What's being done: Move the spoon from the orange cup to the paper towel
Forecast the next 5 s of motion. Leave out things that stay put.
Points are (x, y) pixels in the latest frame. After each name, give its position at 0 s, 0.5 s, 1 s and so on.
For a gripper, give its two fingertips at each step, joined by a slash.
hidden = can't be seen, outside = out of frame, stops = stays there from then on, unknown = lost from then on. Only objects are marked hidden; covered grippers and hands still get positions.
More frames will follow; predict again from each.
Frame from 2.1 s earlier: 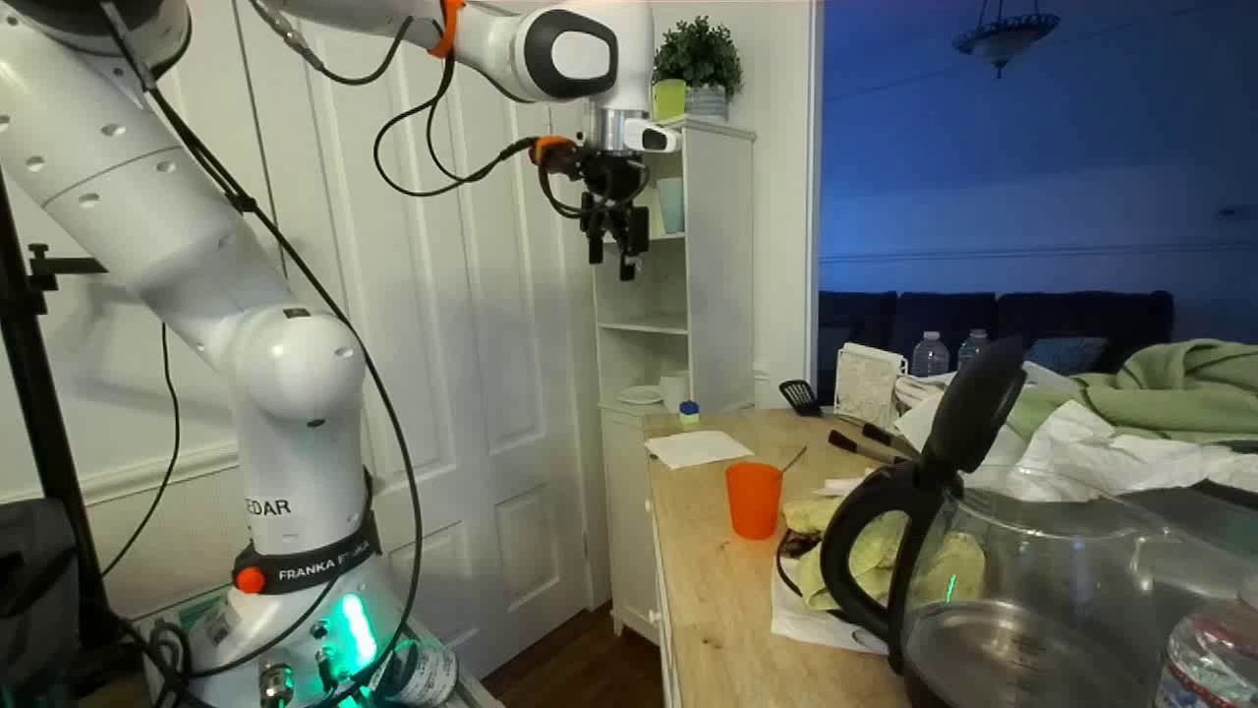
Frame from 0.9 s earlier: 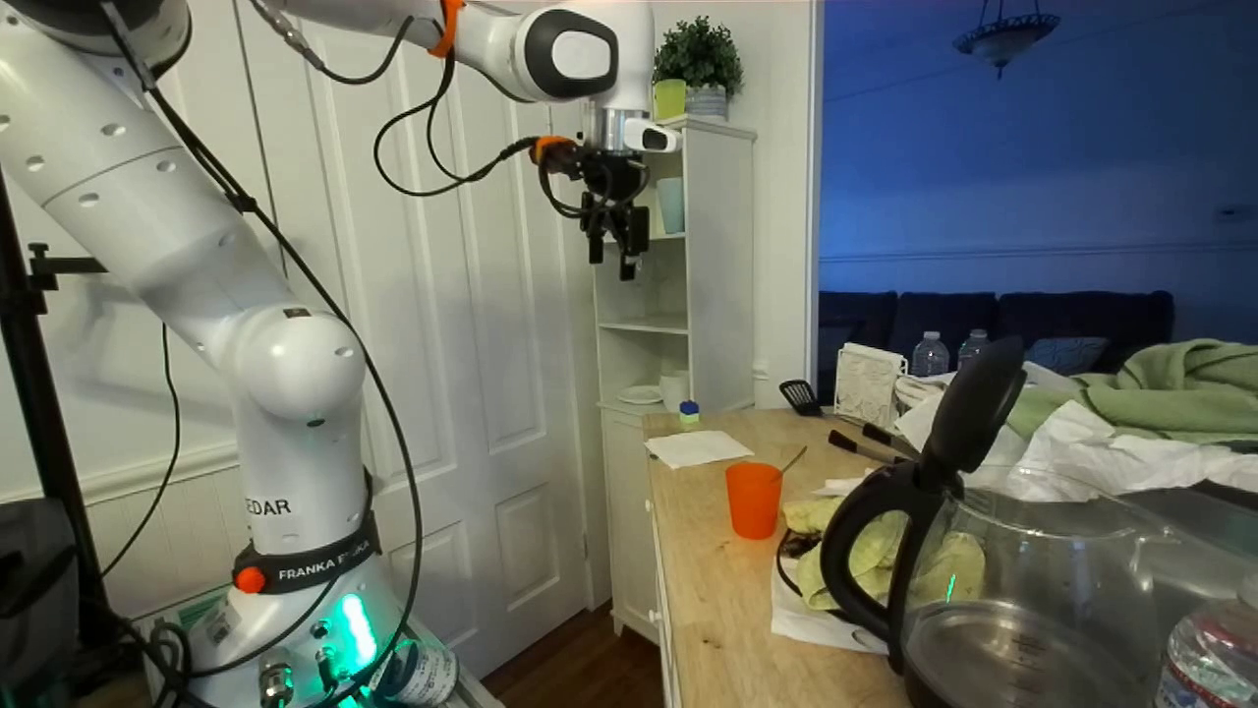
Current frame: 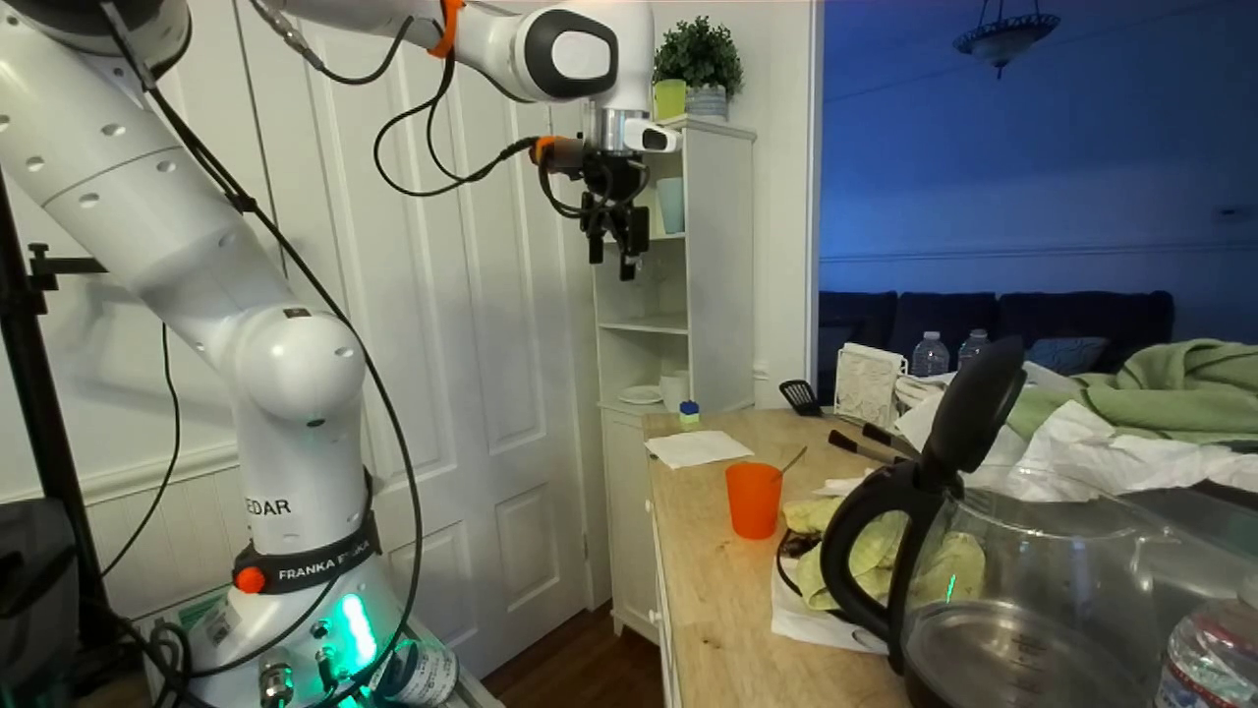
gripper: (628, 280)/(599, 265) (628, 280)/(599, 265) (651, 283)/(624, 271) (706, 310)/(686, 305) (697, 358)/(688, 351) (714, 390)/(699, 378) (732, 412)/(715, 395) (732, 414)/(716, 397) (746, 445)/(732, 425) (767, 463)/(759, 448) (765, 476)/(762, 469)

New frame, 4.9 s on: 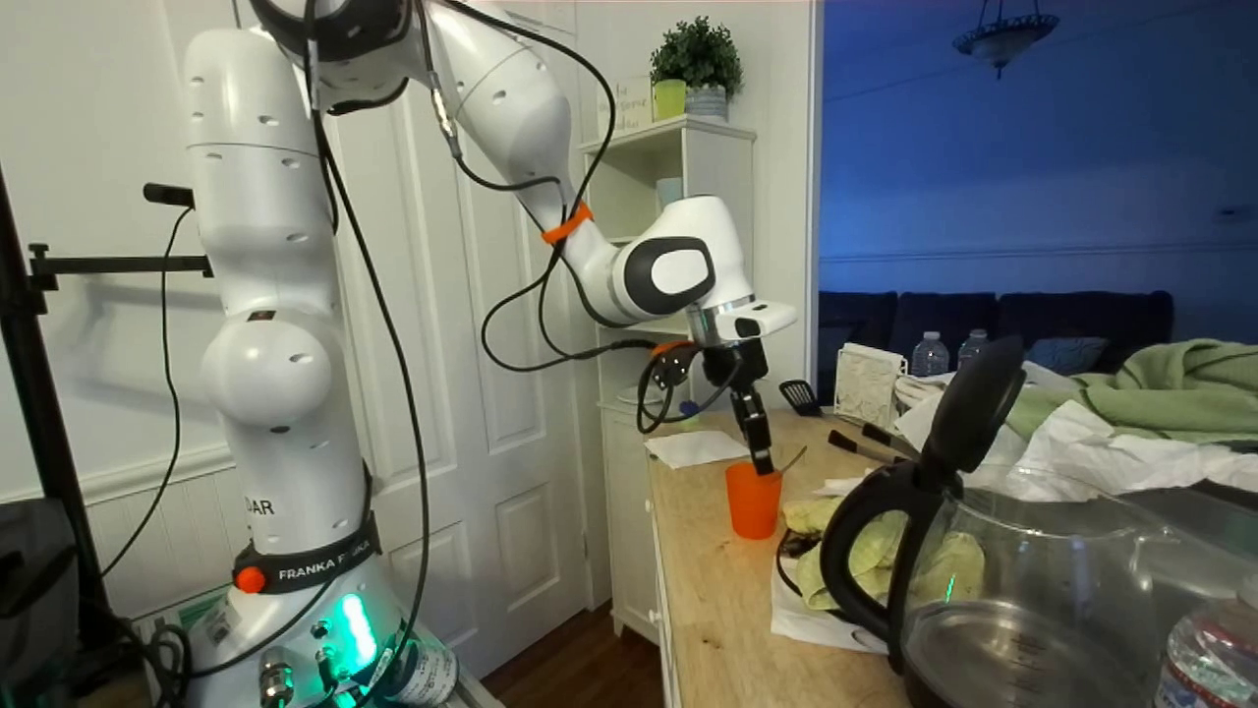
metal spoon: (773, 480) (773, 480) (773, 478) (773, 478) (773, 478) (775, 479) (778, 480) (778, 476) (780, 464) (761, 447) (738, 430)
gripper: (766, 472)/(763, 465) (762, 481)/(758, 471) (760, 478)/(756, 470) (767, 469)/(762, 460) (762, 473)/(757, 464) (756, 483)/(752, 473) (771, 487)/(766, 475) (772, 487)/(771, 485) (776, 475)/(775, 473) (786, 444)/(785, 442) (767, 413)/(767, 411)

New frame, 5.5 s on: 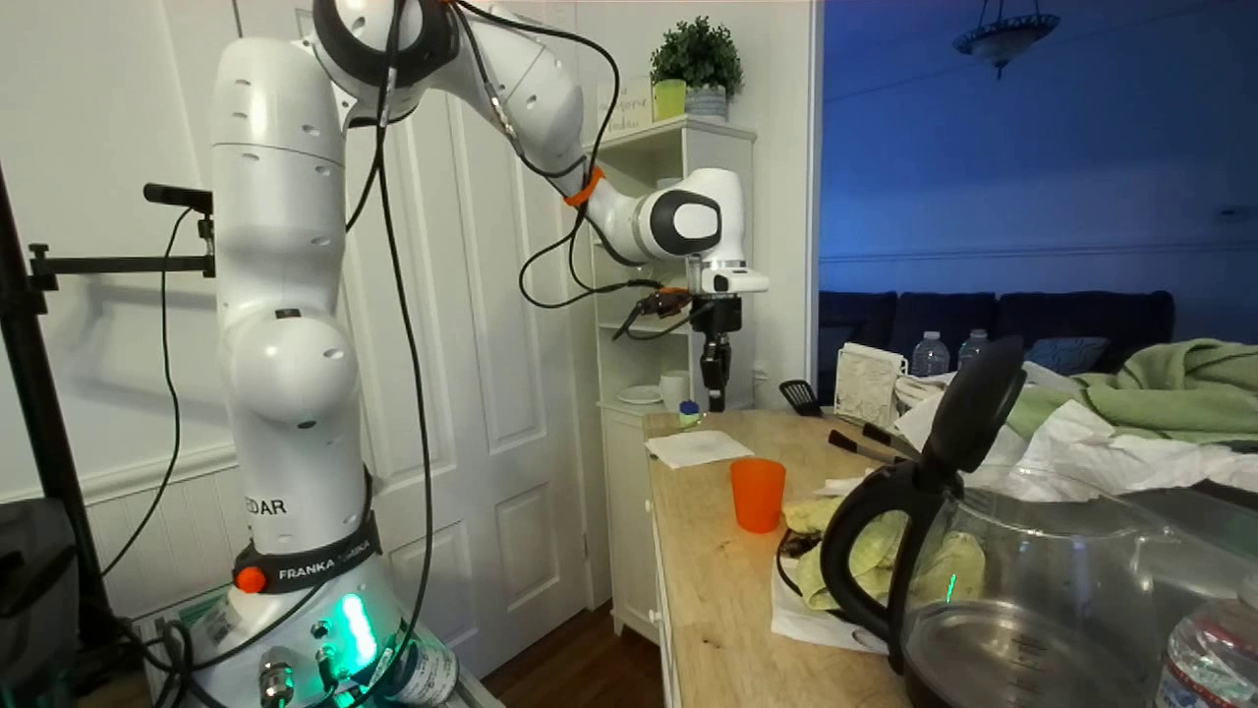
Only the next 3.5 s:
metal spoon: (714, 411) (700, 411) (706, 415) (704, 424) (702, 433) (702, 439) stops
gripper: (718, 411)/(718, 410) (702, 414)/(703, 413) (707, 416)/(709, 415) (701, 421)/(702, 419) (691, 435)/(693, 434) (699, 442)/(701, 440) (698, 445)/(710, 439) (685, 414)/(705, 401)

